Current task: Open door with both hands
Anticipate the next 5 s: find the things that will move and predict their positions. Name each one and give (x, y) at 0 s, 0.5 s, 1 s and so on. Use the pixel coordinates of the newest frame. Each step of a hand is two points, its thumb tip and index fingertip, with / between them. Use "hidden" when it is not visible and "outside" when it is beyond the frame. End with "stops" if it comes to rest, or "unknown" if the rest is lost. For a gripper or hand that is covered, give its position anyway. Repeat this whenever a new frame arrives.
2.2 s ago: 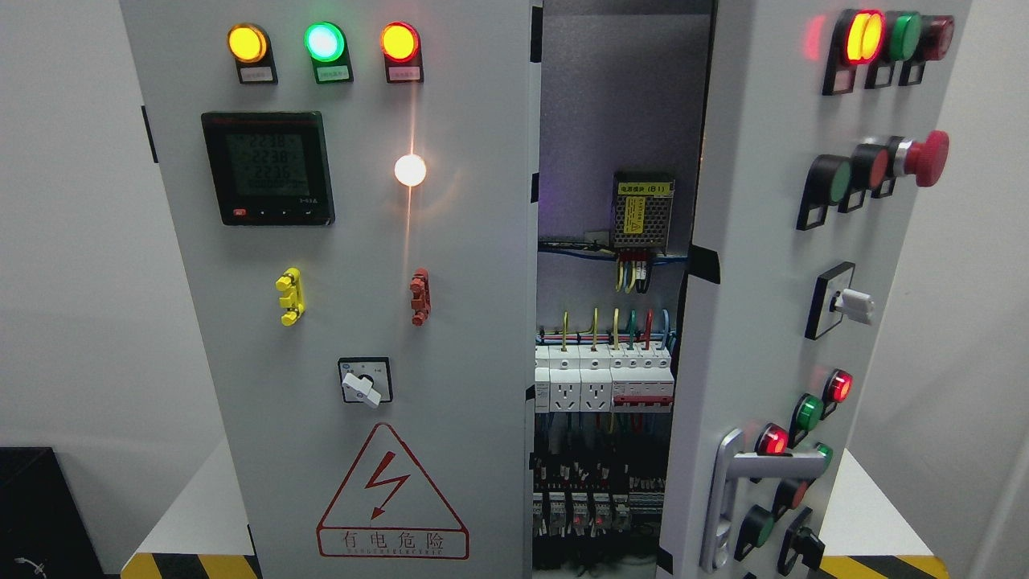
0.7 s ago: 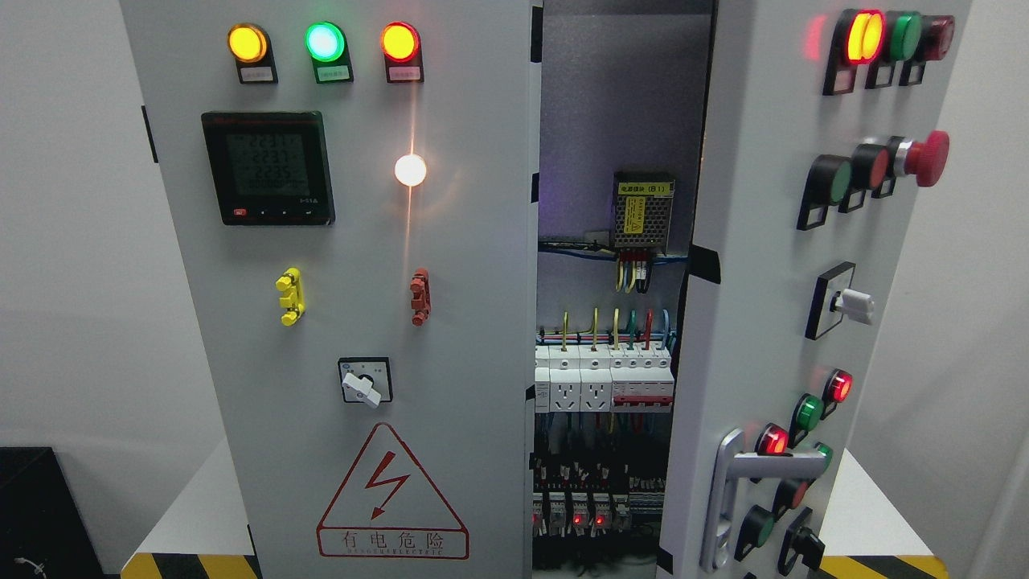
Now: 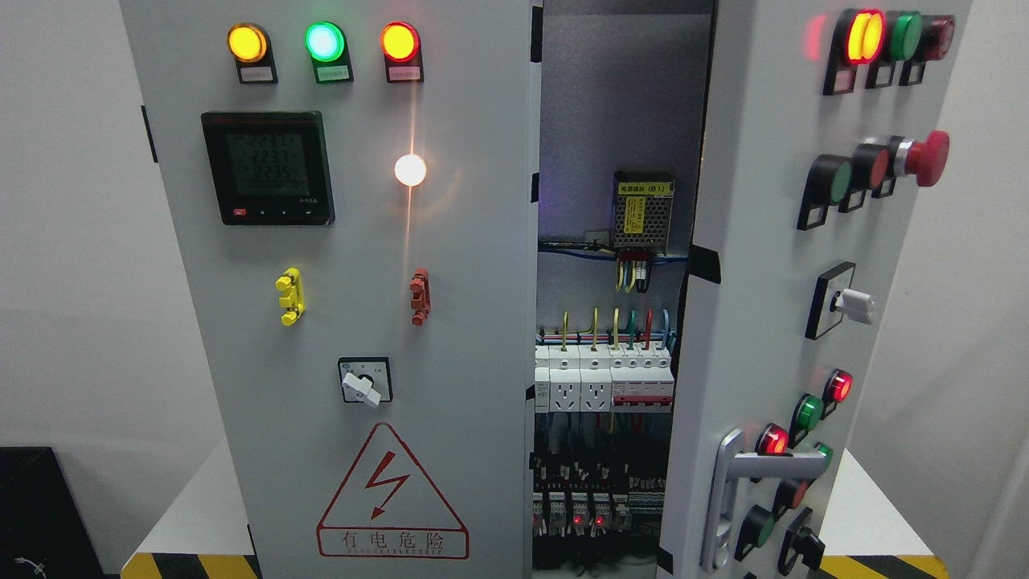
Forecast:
grey cabinet door with handle and buttons: (791, 298) (791, 298) (791, 298) (791, 298) (791, 298) (791, 298) (791, 298) (791, 298) (799, 298) (821, 298) (880, 302)
left robot hand: outside outside outside (325, 494)/(457, 470) (382, 396)/(522, 392) (440, 297)/(587, 313) (502, 222)/(644, 260) (570, 184)/(687, 245) (603, 175)/(713, 247) (638, 171)/(756, 255) (724, 185)/(861, 274)

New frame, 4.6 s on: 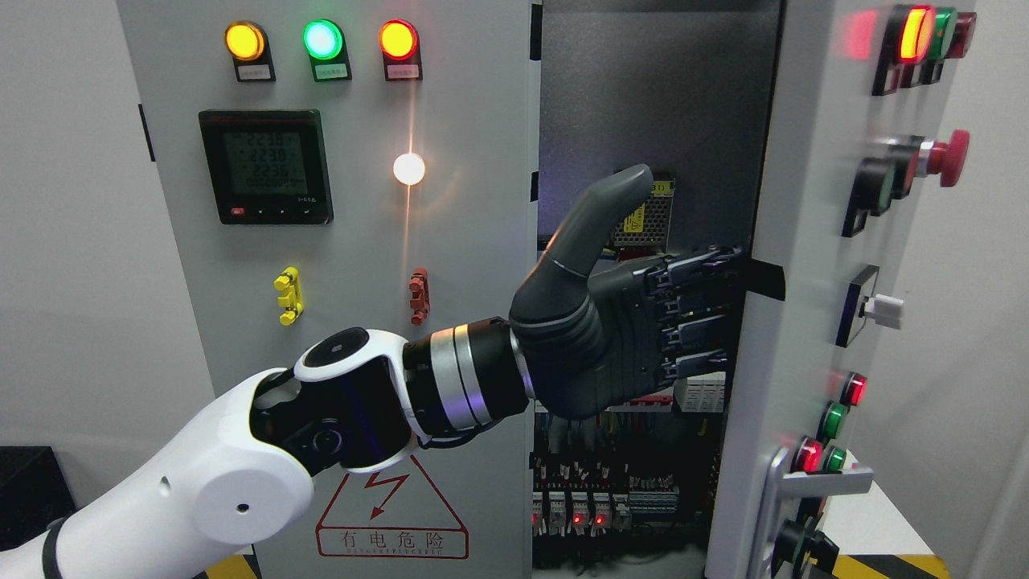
grey cabinet door with handle and buttons: (826, 298) (895, 303) (942, 307) (958, 309) stops
left robot hand: (646, 170)/(767, 257) (746, 189)/(887, 279) (866, 219)/(990, 316) (966, 242)/(1027, 350) (1027, 256)/(1027, 375) (1027, 274)/(1027, 390) (1027, 259)/(1027, 371) (1027, 253)/(1027, 363) (1027, 246)/(1027, 354) (891, 246)/(988, 340) (711, 330)/(833, 402)

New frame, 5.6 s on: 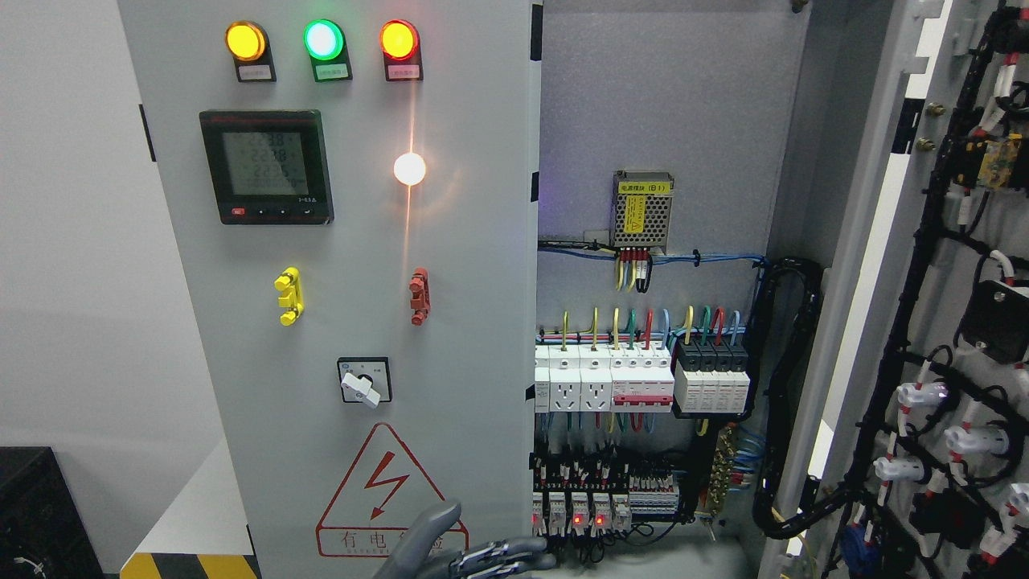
robot's left hand: (520, 535) outside outside outside outside outside outside outside outside outside outside

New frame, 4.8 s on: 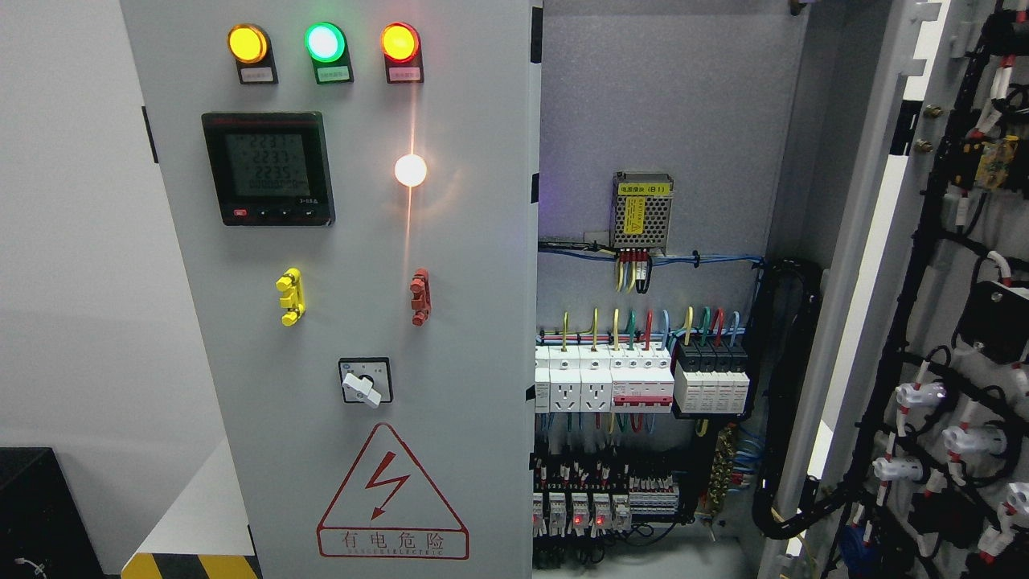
right robot hand: outside outside outside outside (685, 561)/(621, 508) (677, 506)/(617, 432) (665, 439)/(616, 377) (638, 393)/(605, 346) (622, 361)/(587, 326) (621, 338)/(577, 317) (617, 322)/(566, 306)

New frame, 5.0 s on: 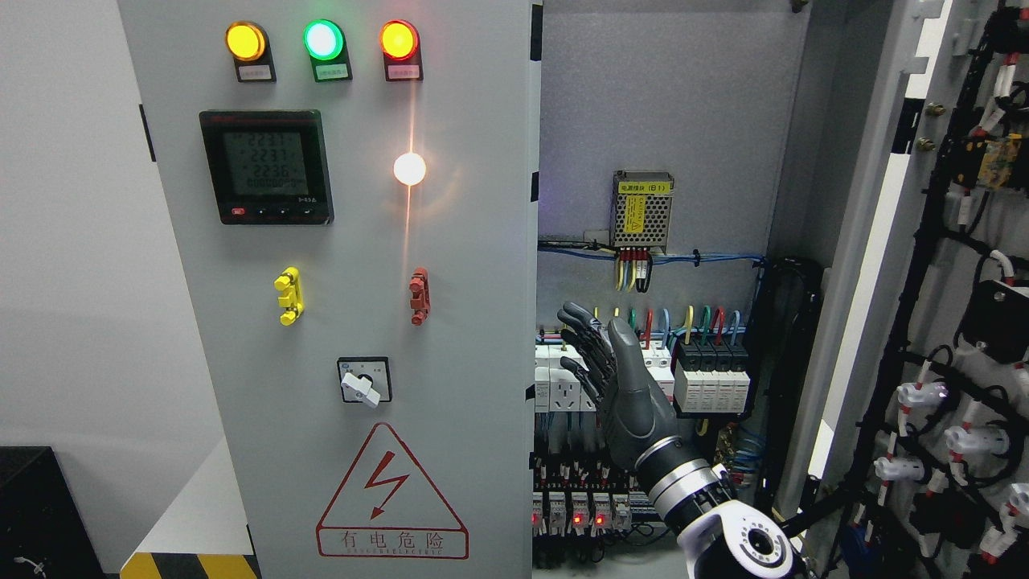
right robot hand: (617, 322)/(566, 306) (620, 309)/(563, 297) (619, 303)/(558, 295) (615, 301)/(552, 293) (611, 301)/(544, 296) (606, 298)/(532, 292) (601, 293)/(524, 288) stops

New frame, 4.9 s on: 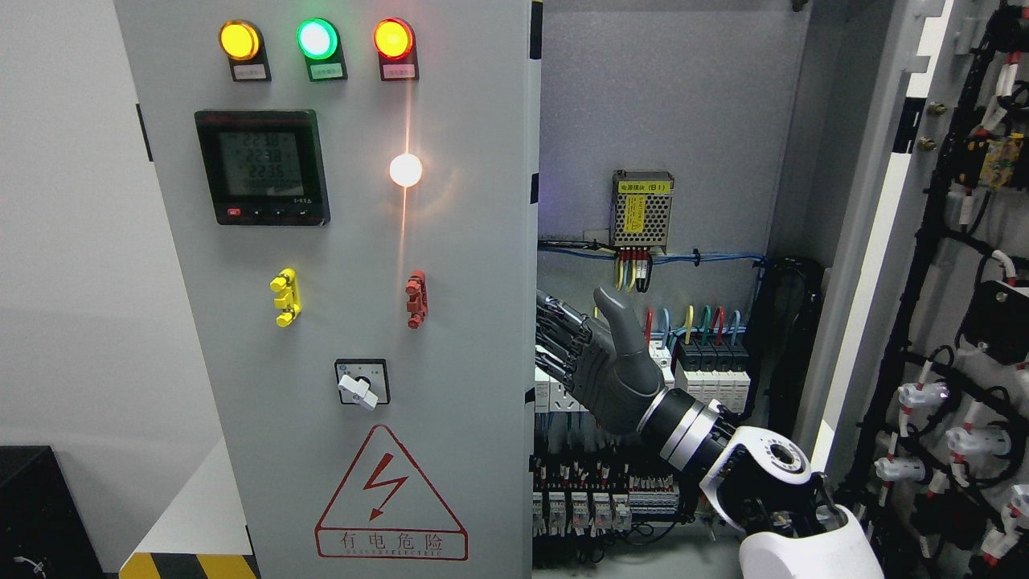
grey cabinet door with meter and warning sign: (354, 283) (354, 283) (352, 284) (338, 287) (312, 289) (298, 289) stops
right robot hand: (600, 291)/(518, 289) (600, 291)/(518, 290) (592, 296)/(513, 297) (565, 315)/(492, 321) (575, 314)/(485, 316) (579, 325)/(482, 326) (577, 361)/(478, 360) (570, 406)/(466, 404) (564, 450)/(454, 447) (548, 486)/(441, 484) (524, 505)/(428, 505)

